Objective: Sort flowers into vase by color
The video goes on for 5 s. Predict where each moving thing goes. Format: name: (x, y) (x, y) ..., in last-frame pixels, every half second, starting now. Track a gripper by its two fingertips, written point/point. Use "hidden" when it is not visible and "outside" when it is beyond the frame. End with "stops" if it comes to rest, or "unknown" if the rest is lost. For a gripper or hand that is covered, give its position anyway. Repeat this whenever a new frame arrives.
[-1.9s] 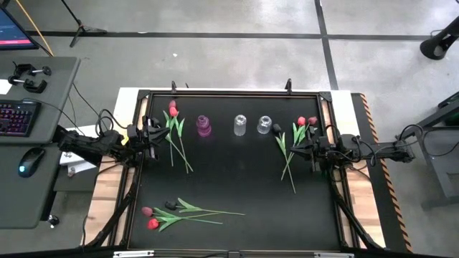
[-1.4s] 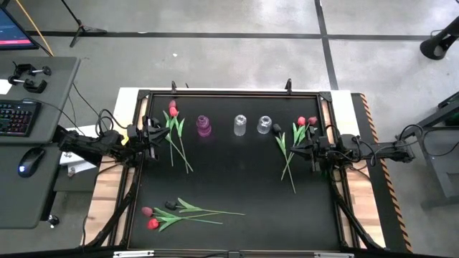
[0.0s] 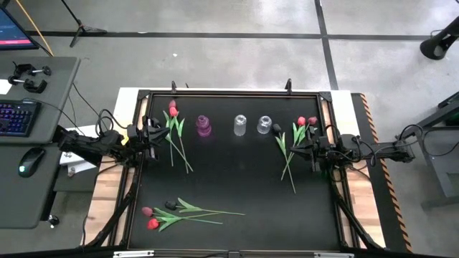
left gripper: (170, 130)/(170, 131) (170, 130)/(170, 131) (170, 130)/(170, 131) (170, 130)/(170, 131) (174, 130)/(174, 133) (186, 130)/(186, 133) (184, 143)/(184, 145) (182, 142)/(181, 149) (181, 142)/(178, 153) (180, 142)/(176, 157) (179, 140)/(174, 155)

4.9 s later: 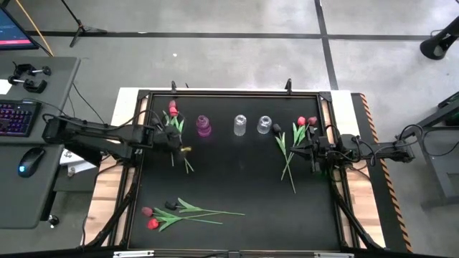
black tulip: (171, 143) (171, 143) (171, 143) (171, 143) (171, 143) (171, 142) (172, 140) (173, 138) (173, 135) (174, 133) (177, 130)
left gripper: (179, 140)/(175, 155) (176, 139)/(169, 153) (172, 139)/(163, 151) (172, 138)/(163, 149) (172, 138)/(164, 148) (172, 137)/(164, 146) (172, 137)/(167, 143) (174, 137)/(170, 141) (175, 137)/(172, 139) (177, 137)/(174, 138) (178, 135)/(176, 137)

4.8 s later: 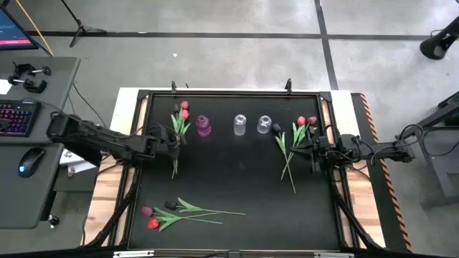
black tulip: (176, 133) (179, 124) (181, 102) (192, 89) (199, 82) (202, 83) (205, 85) (205, 97) (201, 105) stops
left gripper: (178, 137)/(176, 138) (179, 132)/(177, 134) (180, 108)/(181, 110) (192, 95)/(194, 97) (199, 88)/(200, 90) (201, 89)/(203, 91) (204, 90)/(205, 92) (203, 103)/(204, 105) (198, 107)/(201, 111) (195, 109)/(202, 117) (192, 116)/(201, 127)

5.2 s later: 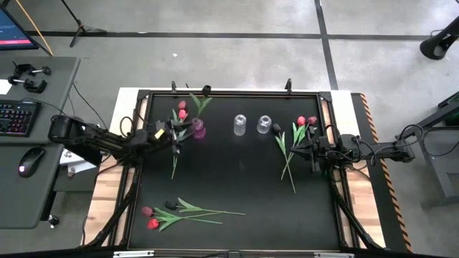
black tulip: (284, 154) (284, 154) (284, 154) (284, 154) (284, 154) (284, 154) (284, 154) (285, 153) (283, 152) (264, 146) (234, 134)
left gripper: (191, 120)/(200, 132) (213, 156)/(212, 170) (205, 154)/(204, 169) (198, 143)/(199, 158) stops
right gripper: (290, 148)/(290, 150) (290, 148)/(290, 150) (290, 148)/(290, 150) (295, 143)/(295, 146) (263, 142)/(263, 146) (269, 137)/(269, 148) (281, 141)/(275, 150) (285, 145)/(278, 151) (280, 146)/(278, 149) (261, 141)/(260, 143) (231, 131)/(230, 133)

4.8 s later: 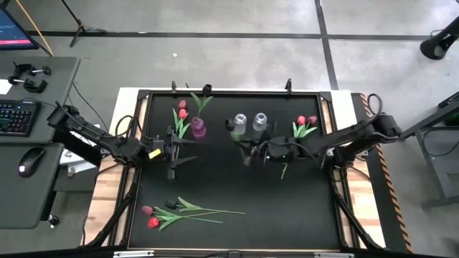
black tulip: (241, 144) (224, 120) (209, 107) (205, 101) (202, 100) (200, 100) (198, 100) (197, 101) (197, 106) (198, 112) (197, 114)
right gripper: (238, 139)/(237, 141) (221, 119)/(220, 121) (208, 107)/(207, 109) (203, 101)/(202, 103) (199, 100)/(199, 102) (196, 100)/(195, 102) (194, 100)/(193, 102) (194, 101)/(194, 104) (195, 104)/(194, 108) (197, 106)/(194, 113) (202, 104)/(198, 117)

